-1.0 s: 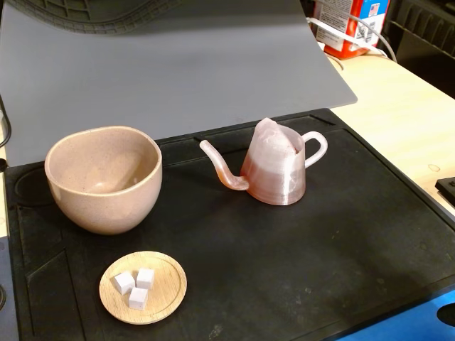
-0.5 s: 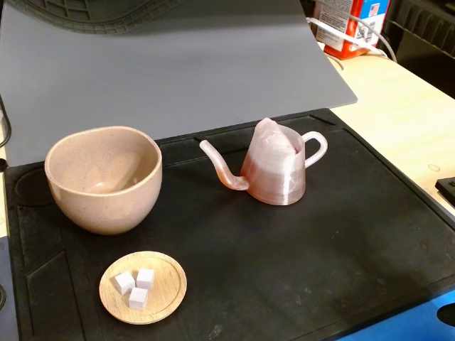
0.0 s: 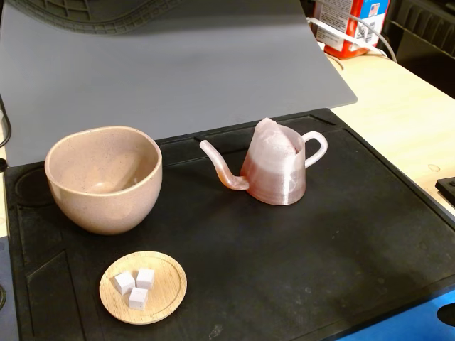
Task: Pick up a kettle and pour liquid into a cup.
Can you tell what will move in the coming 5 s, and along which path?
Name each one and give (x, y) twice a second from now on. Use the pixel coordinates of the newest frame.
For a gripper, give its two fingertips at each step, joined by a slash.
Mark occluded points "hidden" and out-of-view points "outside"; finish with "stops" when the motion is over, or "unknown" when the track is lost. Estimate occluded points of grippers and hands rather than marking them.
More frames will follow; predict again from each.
translucent pink kettle: (270, 164) (270, 164) (270, 164) (270, 164) (270, 164) (270, 164) (270, 161) (268, 146) (267, 131) (247, 118) (233, 94)
gripper: outside outside (415, 190)/(415, 190) (366, 135)/(354, 136) (338, 132)/(315, 143) (311, 136)/(290, 151) (315, 130)/(294, 145) (310, 131)/(292, 144) (314, 125)/(312, 126) (294, 77)/(293, 78) (278, 53)/(277, 54)

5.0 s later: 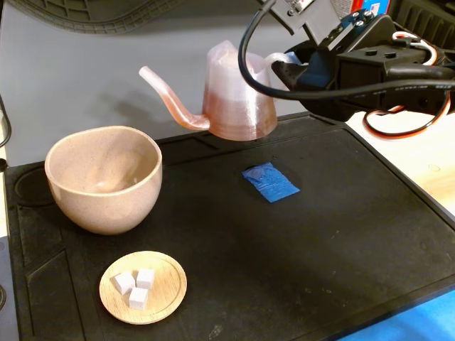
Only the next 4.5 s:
translucent pink kettle: (233, 94) (212, 102) (223, 95) (225, 96) (248, 81) (290, 96) (283, 151) (264, 156) (268, 161) (268, 161)
gripper: (278, 53)/(277, 54) (247, 35)/(245, 37) (237, 23)/(236, 26) (236, 23)/(235, 26) (251, 23)/(250, 25) (335, 91)/(333, 93) (309, 117)/(308, 118) (306, 118)/(305, 119) (308, 133)/(299, 142) (343, 121)/(338, 125)

